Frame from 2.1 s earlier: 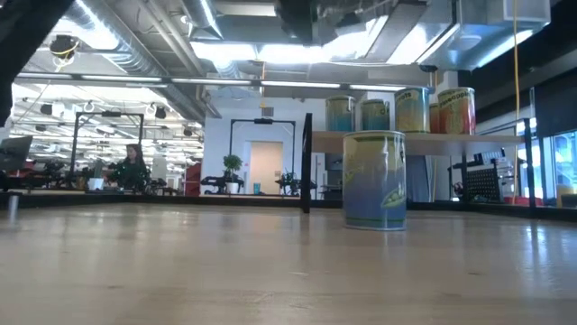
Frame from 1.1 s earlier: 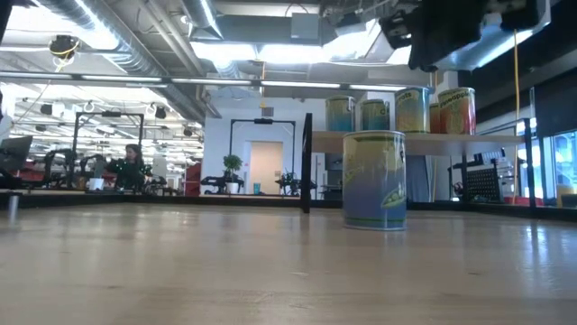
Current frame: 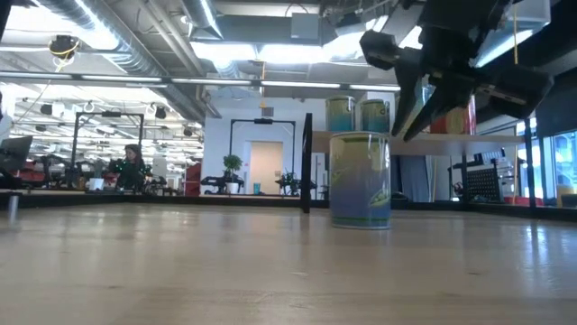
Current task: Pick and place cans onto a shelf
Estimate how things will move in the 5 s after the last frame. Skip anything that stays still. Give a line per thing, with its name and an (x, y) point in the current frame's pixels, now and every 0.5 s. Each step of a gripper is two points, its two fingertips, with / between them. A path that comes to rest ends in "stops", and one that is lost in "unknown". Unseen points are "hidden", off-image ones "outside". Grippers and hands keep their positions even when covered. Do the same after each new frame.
blue and yellow peas can: (360, 181) (360, 181) (360, 181) (351, 181) (348, 160) (346, 140) (366, 105) (375, 88) (373, 92) (374, 105) (375, 110)
robot's right gripper: (404, 139)/(394, 134) (399, 129)/(389, 125) (398, 131)/(388, 127) (385, 149)/(375, 145) (378, 149)/(378, 149) (370, 104)/(370, 104) (372, 63)/(372, 63) (380, 53)/(380, 53) (372, 66)/(372, 66) (375, 81)/(375, 81) (374, 87)/(373, 87)

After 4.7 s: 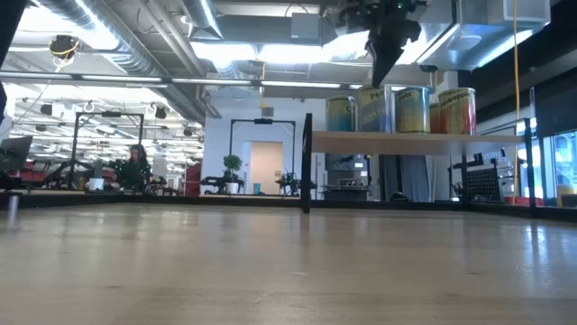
robot's right gripper: (374, 87)/(374, 87) (374, 87)/(374, 88) (371, 73)/(370, 73) (379, 29)/(379, 29) outside outside outside stops

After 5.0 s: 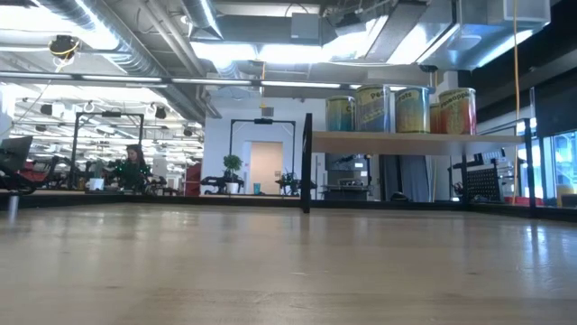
blue and yellow peas can: hidden hidden hidden (187, 118) (227, 156) (245, 173) stops
robot's left gripper: outside outside outside (166, 55)/(166, 55) (223, 122)/(223, 122) (262, 86)/(260, 85) (235, 41)/(233, 39) outside outside stops
robot's right gripper: outside outside outside outside outside outside outside outside (317, 46)/(308, 47) (289, 99)/(278, 97) (291, 110)/(280, 108)

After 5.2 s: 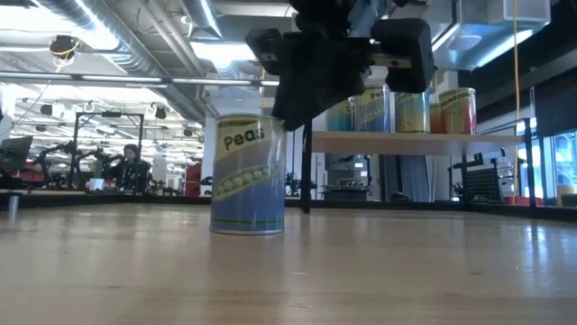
blue and yellow peas can: (249, 174) (248, 171) (264, 148) (296, 104) (328, 60) (331, 64) (329, 82) (330, 103) (329, 106) (331, 105) (334, 105)
robot's right gripper: (292, 123)/(280, 120) (278, 127)/(277, 127) (280, 97)/(280, 97) (313, 31)/(313, 31) (337, 18)/(337, 18) (332, 41)/(332, 41) (329, 49)/(329, 49) (331, 83)/(331, 83) (331, 81)/(330, 82) (333, 78)/(332, 78) (334, 78)/(334, 78)

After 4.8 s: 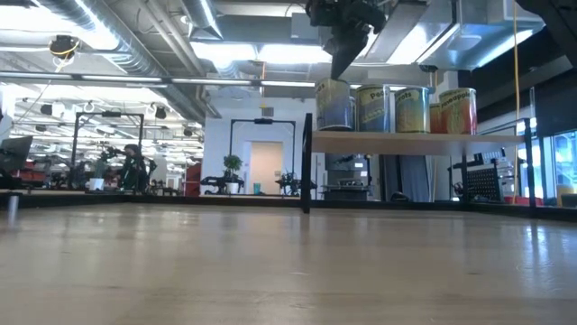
robot's left gripper: outside outside outside outside outside outside outside outside outside (331, 66)/(331, 66) (330, 86)/(330, 86)
robot's right gripper: (334, 78)/(334, 79) (336, 79)/(336, 79) (337, 82)/(336, 83) (337, 82)/(337, 82) (338, 81)/(336, 83) (340, 82)/(339, 84) (340, 73)/(338, 75) (343, 17)/(341, 18) outside outside outside

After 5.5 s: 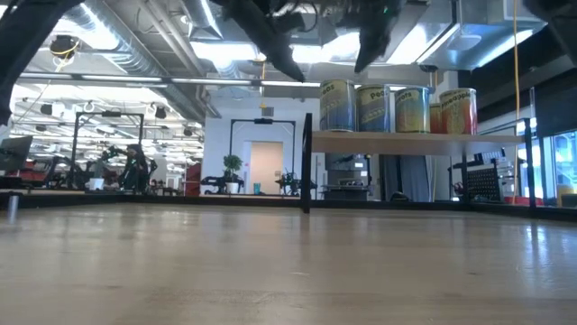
robot's left gripper: (306, 80)/(306, 80) (291, 64)/(291, 64) stops
robot's right gripper: (356, 69)/(356, 70) (359, 95)/(360, 96) (357, 91)/(357, 93) (357, 92)/(357, 93) (360, 103)/(360, 103) (358, 104)/(358, 104) (351, 100)/(351, 100) (352, 98)/(352, 98) (353, 83)/(352, 83) (351, 80)/(351, 80) (360, 89)/(360, 89)

